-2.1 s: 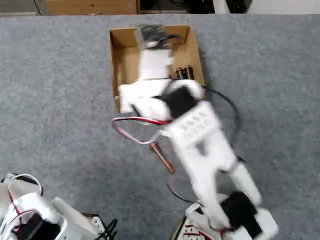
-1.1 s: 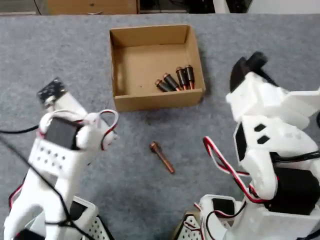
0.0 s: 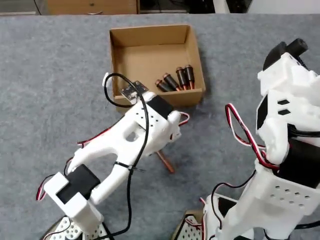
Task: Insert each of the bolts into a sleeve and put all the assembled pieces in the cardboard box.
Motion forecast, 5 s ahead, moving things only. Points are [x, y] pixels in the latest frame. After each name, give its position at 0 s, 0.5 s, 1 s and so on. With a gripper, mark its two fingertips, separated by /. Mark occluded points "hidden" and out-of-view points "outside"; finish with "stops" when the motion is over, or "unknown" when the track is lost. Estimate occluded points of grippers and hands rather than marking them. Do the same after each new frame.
copper bolt: [162, 157] [161, 158] [160, 159] [159, 160] [147, 136] [135, 113] [110, 119] [97, 125] [97, 125] [102, 120] [111, 119]
black sleeve: [295, 49] [295, 50] [294, 50] [294, 50] [289, 54] [284, 57] [227, 70] [174, 109] [157, 127] [143, 137] [139, 139]
left gripper: [163, 146]/[148, 152] [162, 148]/[150, 153] [161, 150]/[151, 154] [159, 151]/[153, 155] [147, 127]/[140, 131] [135, 103]/[127, 106] [114, 106]/[104, 108] [99, 115]/[89, 116] [99, 115]/[89, 116] [103, 110]/[93, 113] [112, 109]/[102, 112]
right gripper: [282, 43]/[295, 56] [282, 43]/[295, 56] [281, 44]/[295, 56] [281, 44]/[294, 56] [276, 48]/[290, 60] [272, 52]/[286, 64] [217, 71]/[234, 75] [168, 114]/[182, 110] [150, 131]/[164, 125] [137, 141]/[150, 134] [133, 143]/[146, 136]

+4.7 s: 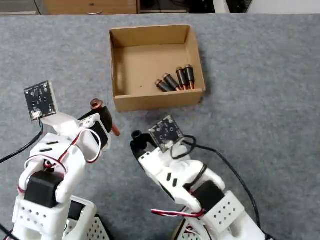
copper bolt: [105, 117] [115, 120] [126, 124] [127, 125] [127, 127] [127, 132] [126, 136] [134, 133] [156, 120] [177, 107] [189, 45]
black sleeve: [139, 139] [140, 140] [140, 140] [142, 146] [142, 146] [140, 148] [138, 149] [143, 143] [160, 124] [176, 104] [189, 42]
left gripper: [106, 107]/[96, 110] [116, 110]/[106, 113] [126, 113]/[115, 116] [126, 115]/[116, 118] [126, 118]/[116, 120] [126, 122]/[116, 125] [126, 127]/[116, 129] [128, 133]/[116, 135] [132, 141]/[117, 141] [137, 149]/[118, 148] [116, 149]/[109, 148]
right gripper: [133, 143]/[146, 136] [133, 143]/[146, 136] [134, 143]/[147, 137] [135, 149]/[148, 143] [135, 149]/[149, 143] [133, 149]/[146, 143] [131, 149]/[144, 144] [136, 142]/[149, 136] [152, 122]/[166, 118] [169, 103]/[182, 99] [180, 42]/[196, 40]

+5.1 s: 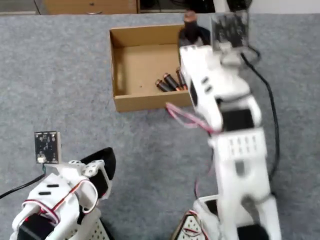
copper bolt: [191, 32] hidden hidden [170, 73] stops
black sleeve: [191, 30] hidden hidden [170, 70] stops
left gripper: [111, 149]/[107, 149] [111, 149]/[107, 149] [111, 149]/[107, 149] [111, 149]/[107, 149] [99, 142]/[95, 143] [83, 137]/[78, 137] [86, 143]/[81, 142] [94, 154]/[89, 154] [95, 159]/[91, 159] stops
right gripper: [182, 30]/[198, 28] [172, 40]/[185, 38] [166, 71]/[175, 68] [166, 64]/[180, 61] [186, 28]/[196, 29] [204, 64]/[210, 67] [210, 117]/[214, 119] [205, 143]/[209, 143] [202, 153]/[206, 153] stops

